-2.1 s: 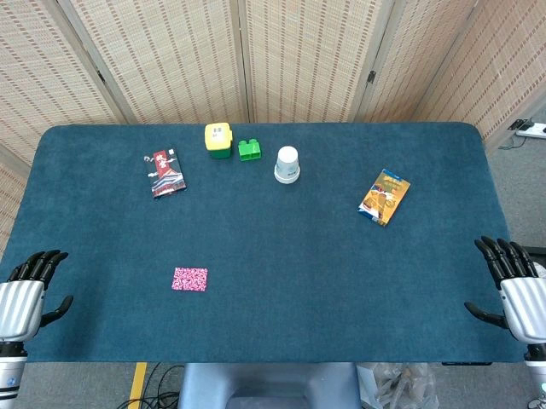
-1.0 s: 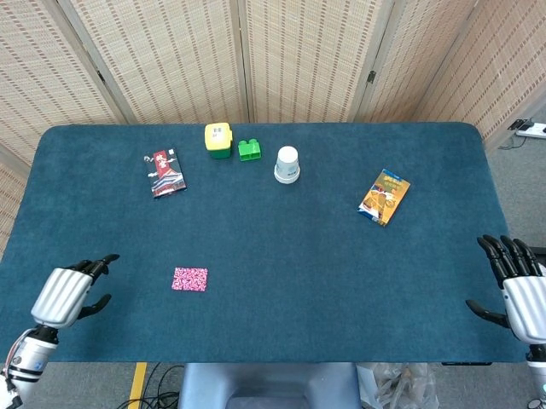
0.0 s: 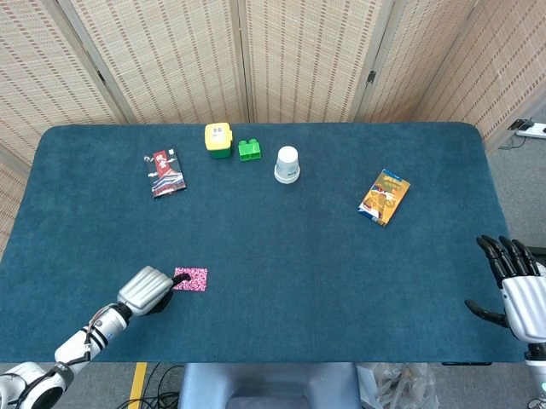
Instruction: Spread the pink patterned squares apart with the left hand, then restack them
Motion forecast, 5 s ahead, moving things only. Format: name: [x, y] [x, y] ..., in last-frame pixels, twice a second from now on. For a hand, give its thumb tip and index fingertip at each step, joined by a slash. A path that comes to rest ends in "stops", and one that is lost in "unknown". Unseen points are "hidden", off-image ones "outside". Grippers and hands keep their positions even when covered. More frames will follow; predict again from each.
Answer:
pink patterned card: [189, 279] [189, 279] [189, 279] [177, 278] [165, 278] [165, 278] [160, 278] [152, 279] [146, 279] stops
pink patterned card: hidden hidden hidden [184, 279] [179, 279] [179, 279] [176, 279] [173, 279] [172, 279] [172, 279] [171, 285]
left robot hand: [171, 291]/[189, 278] [171, 289]/[188, 275] [174, 291]/[190, 279] [157, 289]/[173, 276] [137, 286]/[153, 272] [160, 288]/[175, 273] [155, 291]/[170, 277] [147, 290]/[162, 274] [143, 287]/[158, 270] [157, 286]/[171, 271] [159, 296]/[173, 281]
right robot hand: [466, 301]/[477, 238] [467, 301]/[479, 238] [469, 301]/[481, 238] [468, 299]/[481, 236] [469, 300]/[482, 237] [472, 302]/[485, 239] [474, 302]/[488, 239] [473, 302]/[487, 240] [473, 303]/[487, 241] [477, 304]/[492, 242] [477, 302]/[493, 241]

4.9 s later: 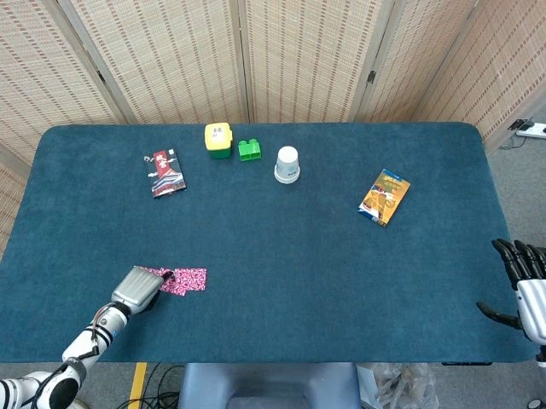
pink patterned card: [171, 282] [171, 297] [171, 297] [170, 296] [169, 294] [168, 304] stops
left robot hand: [159, 292]/[173, 277] [161, 308]/[174, 297] [156, 297]/[169, 284] [154, 293]/[167, 279] [154, 291]/[167, 279] [150, 298]/[162, 285] [148, 299]/[160, 282] [161, 298]/[169, 265] [174, 292]/[184, 262] [181, 293]/[189, 264] [183, 291]/[191, 268]
right robot hand: [477, 302]/[492, 241] [479, 302]/[495, 241] [478, 303]/[493, 241] [478, 304]/[493, 242] [478, 305]/[494, 243] [477, 303]/[493, 242] [479, 303]/[494, 242] [479, 303]/[495, 241] [483, 305]/[500, 242] stops

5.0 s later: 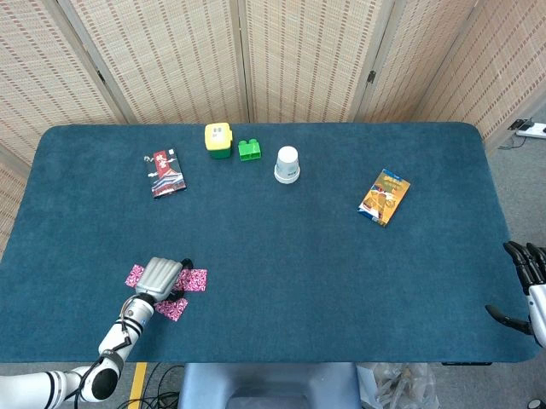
pink patterned card: [189, 279] [189, 280] [189, 280] [185, 284] [171, 281] [140, 277] [128, 277] [142, 279] stops
left robot hand: [183, 291]/[191, 268] [183, 292]/[191, 268] [183, 292]/[191, 268] [178, 295]/[186, 271] [163, 292]/[174, 268] [137, 290]/[150, 266] [128, 290]/[142, 266] [131, 289]/[147, 265] [134, 294]/[153, 266] [141, 307]/[160, 279] [152, 315]/[167, 288]

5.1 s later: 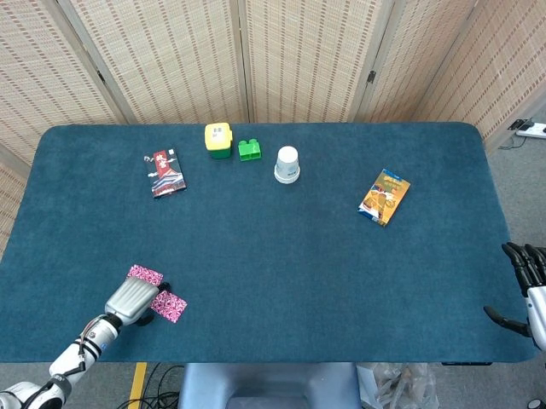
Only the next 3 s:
pink patterned card: [167, 305] [168, 305] [167, 307] [161, 297] [151, 282] [145, 279] [144, 279]
left robot hand: [154, 316]/[169, 290] [158, 315]/[172, 291] [160, 315]/[171, 294] [152, 307]/[164, 284] [141, 292]/[153, 268] [135, 289]/[145, 264] [134, 288]/[146, 258]

